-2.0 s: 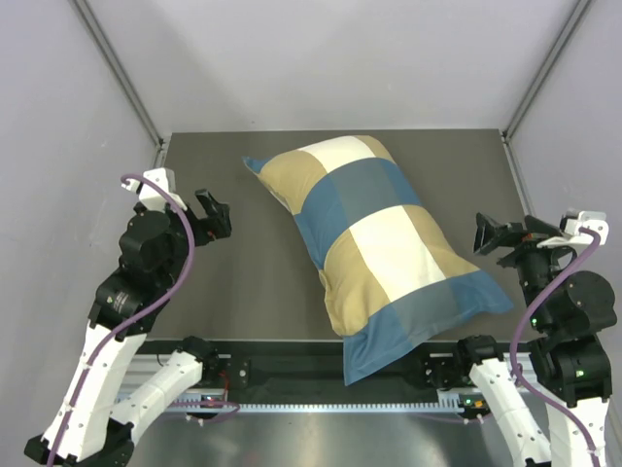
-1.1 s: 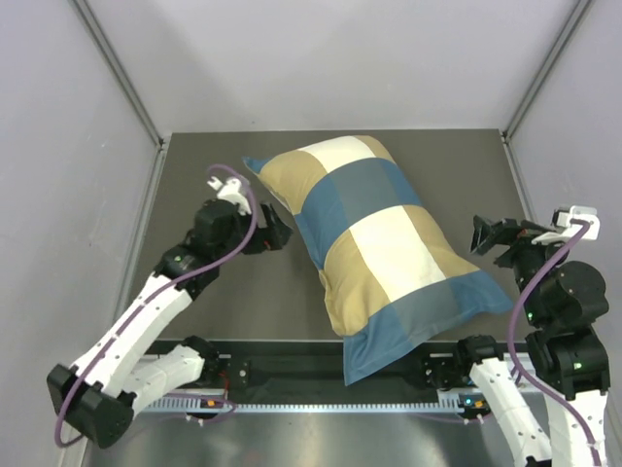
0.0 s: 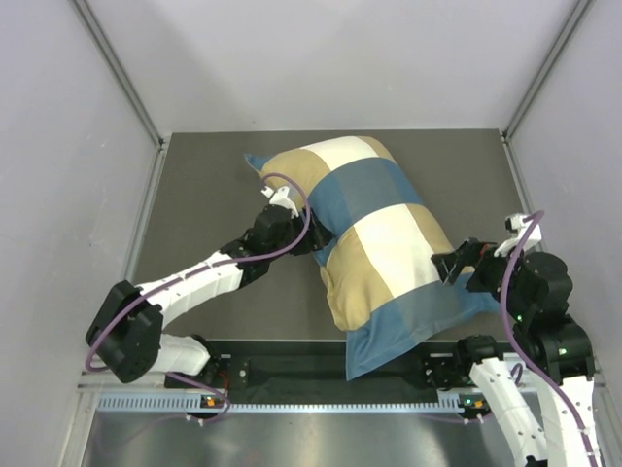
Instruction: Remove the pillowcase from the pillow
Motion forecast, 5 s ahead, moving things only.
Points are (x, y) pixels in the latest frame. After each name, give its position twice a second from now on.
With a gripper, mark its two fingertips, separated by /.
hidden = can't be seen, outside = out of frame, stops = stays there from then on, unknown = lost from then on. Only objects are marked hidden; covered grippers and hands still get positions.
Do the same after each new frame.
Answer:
blue, tan and cream checked pillowcase: (379, 246) (362, 245) (343, 242) (302, 230) (302, 223) (304, 225) (300, 227) (283, 226) (281, 215) (317, 192) (334, 181)
robot's left gripper: (315, 239)/(333, 235) (326, 239)/(326, 239) (310, 256)/(310, 256) (291, 256)/(291, 256) (295, 248)/(307, 247) (294, 257)/(311, 256) (301, 260)/(301, 260) (278, 220)/(278, 220) (288, 169)/(288, 169) (331, 159)/(331, 159) (352, 140)/(385, 150)
robot's right gripper: (433, 254)/(465, 255) (412, 286)/(437, 286) (387, 272)/(412, 272) (358, 230)/(388, 229) (373, 201)/(405, 200) (385, 244)/(417, 243) (389, 267)/(393, 267) (364, 244)/(364, 244) (356, 225)/(356, 225) (380, 205)/(380, 205) (423, 163)/(450, 176)

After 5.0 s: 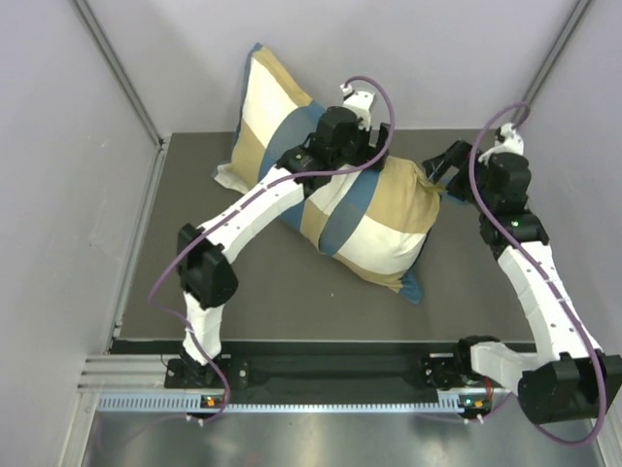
blue, tan and cream checked pillowcase: (333, 181) (352, 183) (352, 176) (347, 176) (352, 194) (356, 198) (347, 204) (304, 231) (284, 244) (284, 243) (288, 238)
white pillow: hidden hidden hidden hidden hidden (356, 197) (346, 202) (304, 229) (284, 242) (284, 242) (289, 237)
robot's left gripper: (352, 140)/(385, 150) (324, 140)/(360, 152) (338, 185)/(368, 196) (325, 196)/(355, 209) (315, 199)/(346, 210) (321, 199)/(332, 202) (321, 212)/(321, 212) (342, 252)/(342, 252) (334, 246)/(334, 246) (330, 246)/(330, 246) (314, 245)/(314, 245)
robot's right gripper: (423, 163)/(450, 176) (417, 200)/(446, 200) (379, 226)/(407, 230) (380, 227)/(380, 227) (366, 254)/(366, 254) (365, 265)/(365, 265) (375, 260)/(375, 260) (391, 220)/(391, 220) (359, 194)/(388, 186) (342, 210)/(368, 203) (369, 206)/(369, 206)

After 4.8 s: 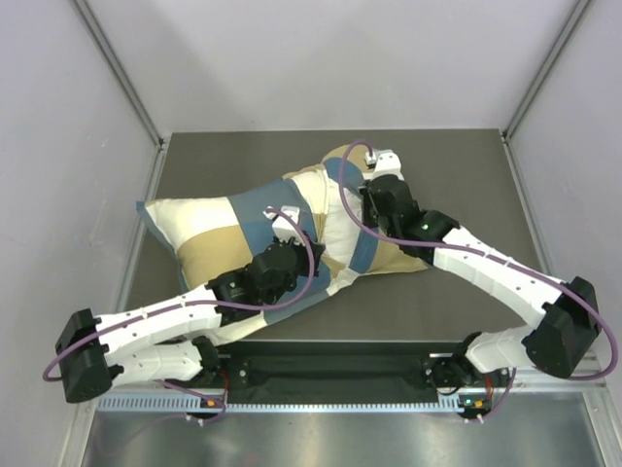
blue, tan and cream checked pillowcase: (285, 241) (296, 235) (304, 237) (313, 239) (313, 243) (313, 244) (313, 244) (313, 243) (312, 244) (299, 237) (267, 220)
white pillow: (286, 240) (297, 234) (305, 236) (314, 238) (314, 242) (314, 243) (314, 243) (314, 242) (313, 243) (300, 235) (266, 218)
robot's left gripper: (322, 245)/(322, 245) (291, 242)/(291, 242) (284, 245)/(284, 245) (323, 198)/(355, 212) (390, 199)/(411, 233) (379, 208)/(397, 240) (383, 225)/(386, 230) (381, 226)/(381, 226) (358, 220)/(358, 221) (341, 216)/(341, 217) (283, 182)/(283, 182)
robot's right gripper: (364, 205)/(364, 205) (384, 210)/(384, 210) (398, 219)/(398, 219) (410, 219)/(410, 219) (405, 222)/(405, 222) (405, 224)/(405, 224) (405, 225)/(405, 225) (404, 226)/(404, 226) (400, 226)/(400, 226) (397, 228)/(397, 228) (445, 232)/(445, 232)

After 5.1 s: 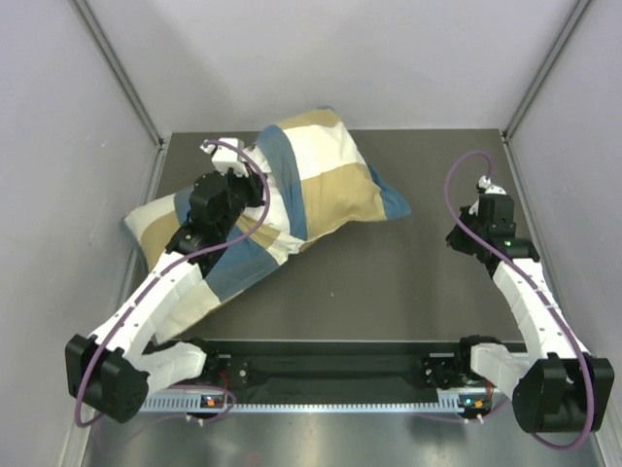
blue, tan and cream checked pillowcase: (259, 216) (245, 239) (242, 244) (239, 248) (236, 249) (235, 248) (233, 251) (236, 251) (237, 250) (246, 247) (253, 246)
white pillow: (259, 214) (245, 237) (243, 242) (240, 246) (237, 247) (236, 247) (235, 250) (240, 250) (241, 249) (249, 246) (257, 245)
robot's left gripper: (264, 175)/(265, 175) (288, 202)/(288, 202) (305, 211)/(306, 211) (307, 215)/(308, 215) (305, 218)/(306, 218) (302, 224)/(302, 224) (306, 231)/(307, 232) (294, 238)/(295, 238) (283, 240)/(283, 240) stops
robot's right gripper: (447, 238)/(447, 238) (437, 235)/(437, 235) (347, 252)/(373, 245) (318, 237)/(347, 232) (307, 230)/(338, 228) (326, 230)/(357, 232) (338, 234)/(338, 234) (346, 236)/(346, 236) (341, 233)/(341, 233) (346, 226)/(346, 226) (353, 228)/(353, 228)

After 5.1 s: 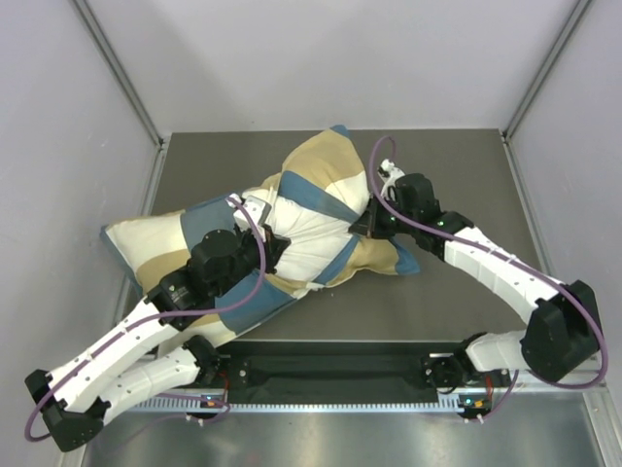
blue, tan and cream checked pillowcase: (255, 246) (255, 252) (257, 252) (259, 251) (262, 251) (264, 252) (269, 256) (290, 249) (400, 223) (414, 222) (388, 212)
white pillow: (259, 245) (259, 250) (261, 250) (262, 250) (264, 250) (266, 251) (270, 254) (291, 247) (399, 218) (410, 215) (383, 206)
robot's left gripper: (285, 239)/(285, 239) (305, 237)/(305, 237) (306, 237)/(306, 238) (305, 239)/(305, 239) (296, 240)/(296, 240) (292, 240)/(292, 240) (284, 238)/(284, 238) (282, 235)/(282, 235) (235, 229)/(235, 229) (292, 202)/(299, 203) (366, 198)/(395, 218)
robot's right gripper: (356, 228)/(356, 228) (357, 233)/(370, 232) (329, 188)/(366, 177) (300, 206)/(330, 188) (304, 198)/(330, 183) (312, 190)/(327, 182) (327, 184)/(340, 178) (363, 189)/(377, 185) (471, 192)/(484, 193) (465, 194)/(465, 194) (416, 188)/(416, 188)

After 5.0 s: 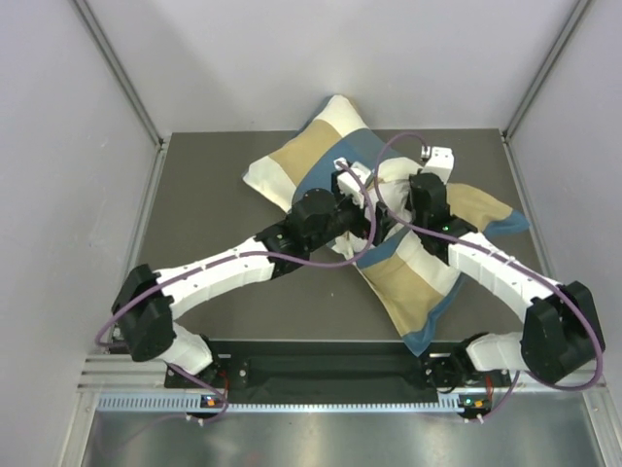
blue, tan and cream checked pillowcase: (386, 211) (383, 211) (383, 209) (372, 211) (359, 213) (345, 211) (337, 209) (334, 208) (338, 210) (342, 214) (343, 215)
white pillow: (381, 205) (379, 205) (379, 203) (369, 205) (359, 206) (346, 204) (338, 203) (335, 203) (339, 205) (345, 209) (346, 210)
robot's left gripper: (368, 198)/(397, 218) (387, 202)/(414, 223) (405, 216)/(405, 216) (389, 213)/(389, 213) (365, 201)/(365, 201) (347, 182)/(347, 182) (322, 190)/(323, 190) (313, 197)/(313, 197) (296, 197)/(310, 202) (301, 195)/(325, 214) (303, 241)/(325, 260)
robot's right gripper: (416, 189)/(416, 189) (416, 196)/(416, 196) (418, 207)/(418, 207) (418, 223)/(418, 223) (405, 226)/(405, 226) (379, 241)/(379, 241) (339, 262)/(339, 262) (325, 277)/(325, 277) (318, 279)/(318, 279) (322, 287)/(322, 287) (324, 288)/(324, 288)

